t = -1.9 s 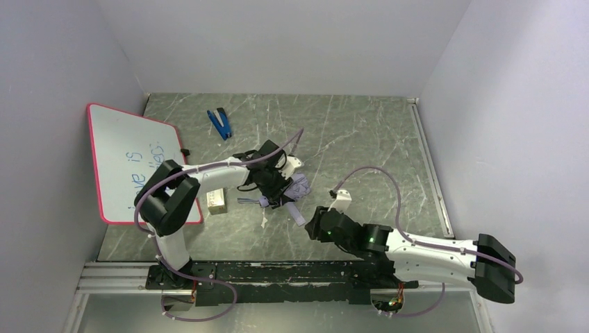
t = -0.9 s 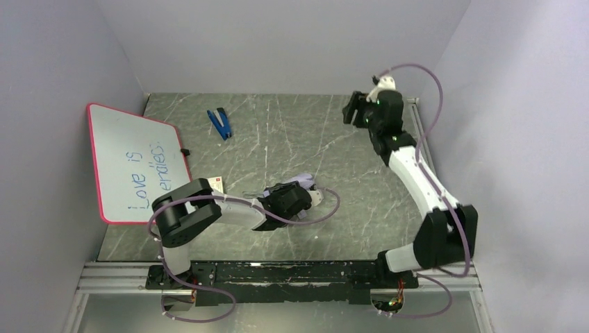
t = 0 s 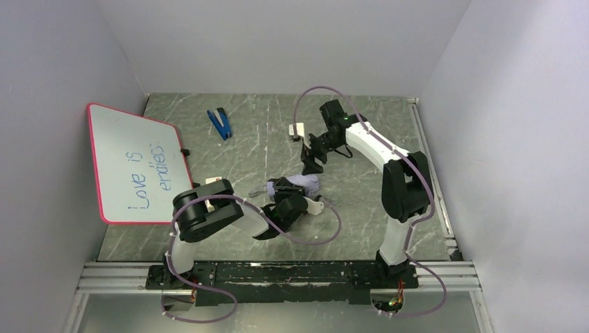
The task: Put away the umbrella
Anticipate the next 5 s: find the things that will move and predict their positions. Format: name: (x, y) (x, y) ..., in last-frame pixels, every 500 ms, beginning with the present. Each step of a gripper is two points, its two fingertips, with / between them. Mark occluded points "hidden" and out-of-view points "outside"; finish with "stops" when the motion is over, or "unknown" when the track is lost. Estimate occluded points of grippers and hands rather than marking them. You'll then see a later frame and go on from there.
robot's left gripper: (285, 179)/(286, 187) (285, 179)/(286, 187) (286, 178)/(287, 187) (283, 176)/(287, 194) (269, 166)/(283, 186) (258, 156)/(270, 173) (280, 169)/(281, 185) (285, 181)/(286, 196) (286, 184)/(288, 197) (286, 188)/(288, 199) (286, 189)/(287, 198)
robot's right gripper: (302, 174)/(301, 158) (302, 185)/(299, 170) (303, 188)/(302, 178) (302, 188)/(302, 179) (303, 189)/(302, 180) stops

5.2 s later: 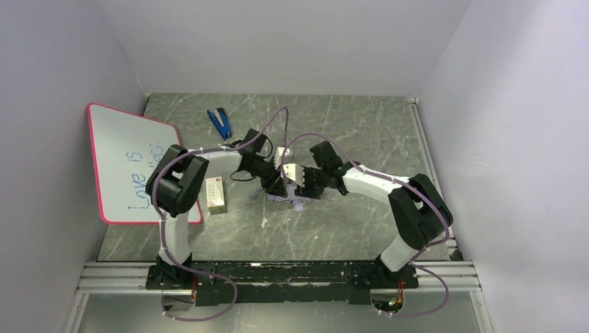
robot's right gripper: (302, 195)/(303, 182) (301, 185)/(309, 168) (311, 187)/(320, 188) (303, 210)/(311, 217) (300, 209)/(305, 215) (300, 201)/(304, 208) (297, 200)/(302, 205) (297, 197)/(303, 200) (298, 197)/(305, 198) (296, 198)/(303, 199) (293, 200)/(299, 202)

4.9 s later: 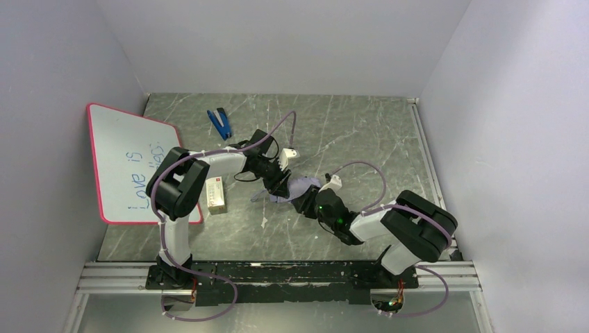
robot's right gripper: (293, 200)/(300, 202) (297, 201)/(298, 202) (300, 207)/(300, 207) (307, 215)/(307, 215) (306, 211)/(306, 211) (304, 208)/(305, 208) (302, 202)/(302, 202) (301, 197)/(301, 198) (300, 195)/(300, 195) (295, 185)/(297, 186) (299, 183)/(301, 184)

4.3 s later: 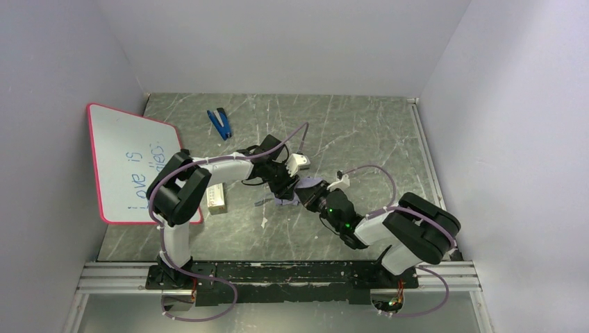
robot's left gripper: (288, 191)/(292, 199) (288, 191)/(292, 199) (288, 191)/(292, 199) (288, 191)/(292, 199) (288, 191)/(292, 199) (288, 191)/(292, 199) (289, 189)/(292, 197) (289, 186)/(292, 195) (286, 188)/(288, 198) (282, 165)/(288, 180) (252, 178)/(252, 179)
robot's right gripper: (296, 188)/(297, 189) (296, 186)/(297, 187) (304, 181)/(306, 182) (302, 197)/(302, 197) (296, 193)/(296, 193) (298, 190)/(298, 190) (299, 188)/(299, 188) (309, 182)/(309, 182) (342, 180)/(343, 180) (338, 184)/(340, 184) (331, 180)/(332, 180)

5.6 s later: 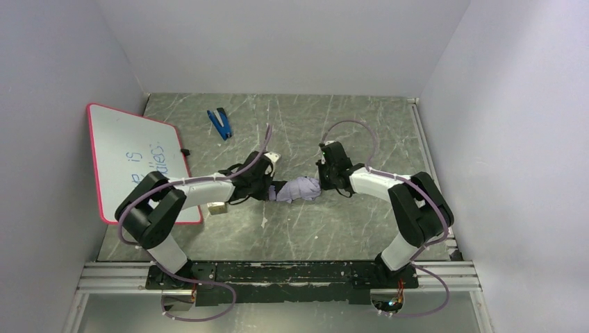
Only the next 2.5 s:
robot's left gripper: (266, 193)/(267, 193) (275, 185)/(275, 185) (257, 163)/(275, 173) (204, 152)/(234, 156) (185, 171)/(216, 171) (186, 172)/(216, 171)
robot's right gripper: (320, 184)/(321, 184) (323, 185)/(325, 185) (337, 167)/(354, 167) (350, 158)/(378, 162) (349, 173)/(376, 177) (349, 171)/(375, 175)

